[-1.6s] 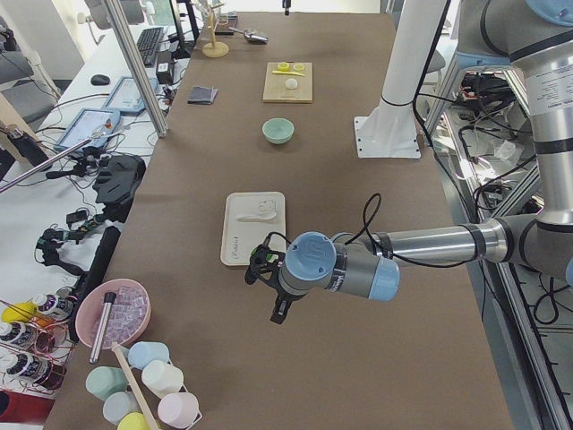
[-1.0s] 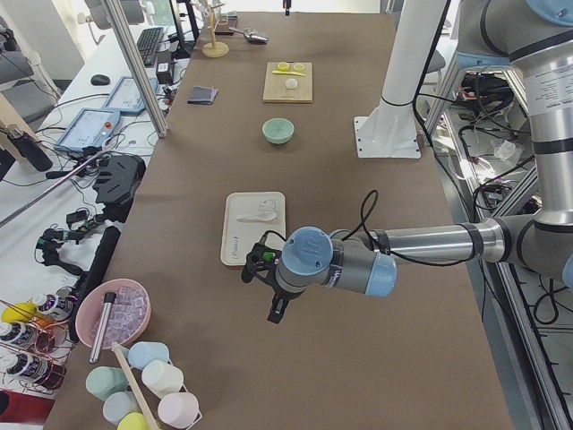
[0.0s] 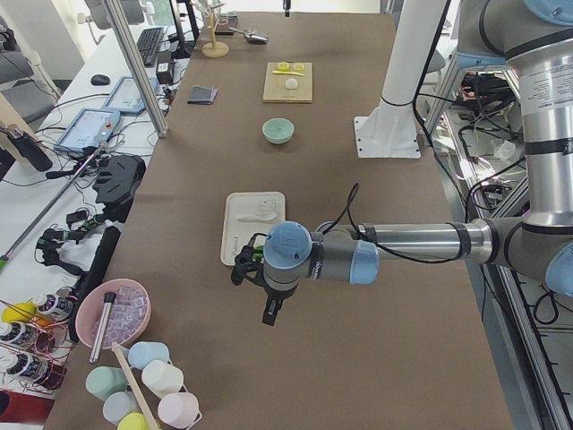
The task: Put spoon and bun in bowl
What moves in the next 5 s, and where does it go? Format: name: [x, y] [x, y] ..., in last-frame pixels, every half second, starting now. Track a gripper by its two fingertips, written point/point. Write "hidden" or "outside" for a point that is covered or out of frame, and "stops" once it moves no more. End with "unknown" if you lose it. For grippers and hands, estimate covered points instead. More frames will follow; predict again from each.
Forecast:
white round bun: [291, 83] [291, 83] [291, 83] [291, 83] [291, 83] [291, 83] [291, 83] [291, 83] [289, 86] [287, 92] [284, 97]
robot's left gripper: [271, 316]/[282, 284] [266, 317]/[276, 284] [264, 319]/[274, 286] [261, 314]/[271, 281] [256, 281]/[264, 251] [250, 241]/[257, 216] [252, 234]/[257, 212] [252, 232]/[256, 211] [250, 228]/[254, 207] [254, 227]/[257, 206] [259, 227]/[262, 207]
robot's right gripper: [287, 15]/[285, 8] [287, 9]/[286, 2] [291, 10]/[290, 3] [289, 10]/[288, 3] [283, 21]/[283, 14] [286, 43]/[286, 36] [293, 66]/[292, 58] [292, 79]/[291, 70] [291, 86]/[290, 77] [290, 85]/[290, 83] [283, 94]/[283, 93]

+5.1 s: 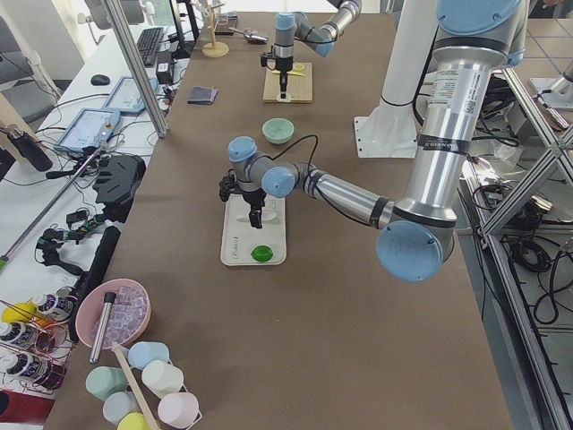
white spoon: [258, 216] [258, 216] [258, 216] [258, 216] [258, 216] [258, 216] [257, 205] [259, 175] [264, 154] [269, 134] [269, 133]
white round bun: [284, 98] [282, 109] [280, 120] [278, 128] stops
robot's left gripper: [259, 227]/[262, 207] [263, 224]/[265, 205] [266, 223]/[268, 204] [265, 226]/[268, 207] [260, 228]/[263, 209] [256, 225]/[259, 211] [257, 212]/[258, 208] [260, 167]/[261, 163] [269, 132]/[270, 127] [269, 132]/[269, 117] [261, 148]/[265, 130]
robot's right gripper: [282, 98]/[282, 96] [278, 113]/[279, 112] [278, 118]/[279, 115] [272, 115]/[276, 107] [268, 95]/[271, 87] [269, 87]/[271, 80] [271, 78]/[274, 71] [276, 61]/[277, 54] [278, 49]/[277, 41] [279, 46]/[279, 38] [279, 31]/[278, 24]

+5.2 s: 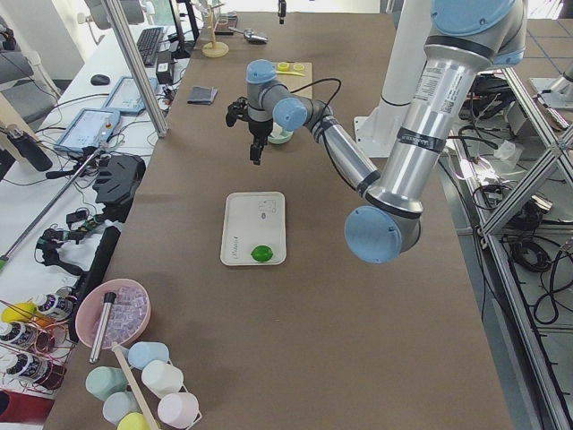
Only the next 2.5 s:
robot's left gripper: [257, 164]/[264, 145] [246, 232]/[263, 211] [269, 280]/[283, 253] [272, 287]/[285, 259] [274, 298]/[285, 269] [273, 298]/[284, 268]
robot's right gripper: [281, 23]/[280, 16] [286, 7]/outside [285, 5]/outside [282, 5]/outside stops

